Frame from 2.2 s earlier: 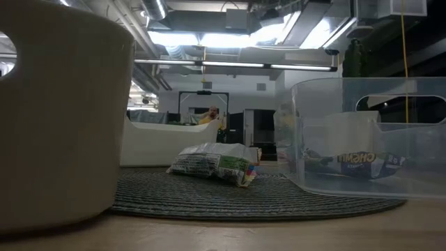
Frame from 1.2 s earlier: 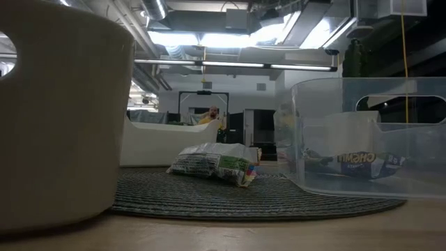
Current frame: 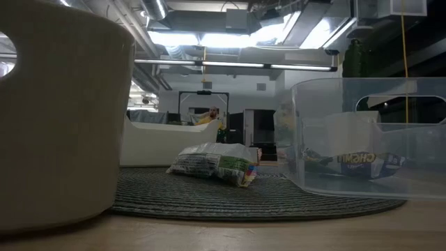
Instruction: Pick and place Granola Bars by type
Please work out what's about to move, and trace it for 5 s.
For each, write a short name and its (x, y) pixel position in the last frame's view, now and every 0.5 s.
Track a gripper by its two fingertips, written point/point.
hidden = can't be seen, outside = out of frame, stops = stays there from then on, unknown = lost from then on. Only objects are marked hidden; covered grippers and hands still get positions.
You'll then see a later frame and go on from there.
robot's left gripper: outside (33, 29)/(29, 25) (21, 5)/outside (101, 1)/outside (128, 18)/outside (136, 24)/(145, 3) (136, 24)/(144, 4) (137, 24)/(144, 4) (136, 30)/(143, 12) (123, 37)/(129, 23) (144, 27)/(153, 16)
robot's right gripper: outside outside outside/(282, 8) (255, 61)/(258, 66) (235, 113)/(248, 116) (230, 138)/(244, 140) (232, 150)/(243, 152) (234, 151)/(235, 151) (241, 128)/(241, 128) (263, 65)/(263, 65) outside

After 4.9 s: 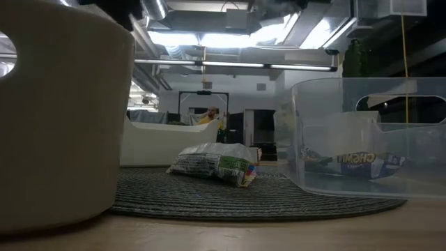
robot's left gripper: (132, 36)/(140, 25) outside outside outside outside outside outside outside outside (58, 18)/(50, 1) (47, 34)/(39, 4)
robot's right gripper: (278, 4)/(278, 4) outside outside outside outside outside outside/(306, 0) (291, 17)/(290, 27) (285, 11)/(285, 21) (287, 12)/(286, 21) (273, 36)/(275, 49)

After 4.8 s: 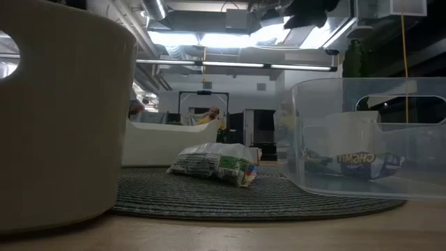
robot's left gripper: (40, 39)/(21, 4) (96, 20)/outside (118, 17)/(123, 0) (123, 20)/(127, 5) (121, 25)/(125, 11) (121, 27)/(124, 13) (160, 5)/outside outside outside outside outside
robot's right gripper: (284, 16)/(284, 28) (254, 82)/(260, 91) (240, 123)/(251, 134) (244, 155)/(259, 163) (249, 158)/(250, 158) (253, 112)/(253, 112) (271, 13)/(271, 13) outside outside stops

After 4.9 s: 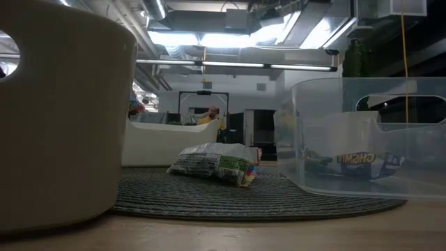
robot's left gripper: outside outside outside outside outside outside outside outside (209, 63)/(202, 50) (207, 120)/(193, 115) (203, 133)/(184, 130)
robot's right gripper: outside outside outside outside outside outside outside (282, 8)/(281, 15) (297, 30)/(295, 36) stops

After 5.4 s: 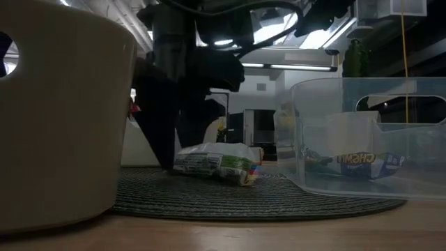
white and green snack bag: (215, 163) (230, 117) (247, 50) hidden hidden (166, 46) hidden hidden hidden hidden hidden
robot's left gripper: (192, 168)/(171, 169) (184, 147)/(183, 147) (206, 18)/(206, 17) outside outside (142, 72)/(142, 71) (137, 76)/(140, 73) (171, 54)/(180, 48) (176, 109)/(188, 106) (162, 141)/(177, 141) (167, 145)/(182, 143)
robot's right gripper: (297, 30)/(295, 36) (296, 30)/(295, 36) (296, 30)/(294, 35) (295, 29)/(293, 35) (293, 26)/(291, 32) (293, 27)/(292, 32) (293, 27)/(291, 32) (282, 27)/(282, 31) (279, 32)/(280, 35) (278, 38)/(280, 40) (273, 46)/(274, 48)

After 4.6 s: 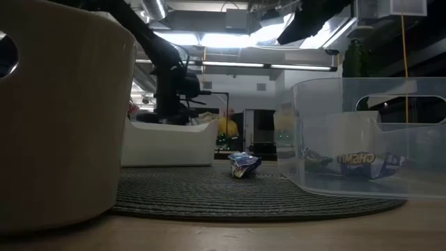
brown granola bar: hidden hidden hidden hidden hidden hidden hidden hidden (198, 107) hidden (178, 3)
robot's left gripper: (161, 144)/(176, 144) (166, 145)/(181, 144) (166, 145)/(182, 144) (172, 148)/(189, 146) (180, 153)/(198, 152) (173, 148)/(189, 150) (169, 148)/(185, 149) (169, 157)/(183, 159) (188, 135)/(189, 135) (184, 8)/(184, 8) outside

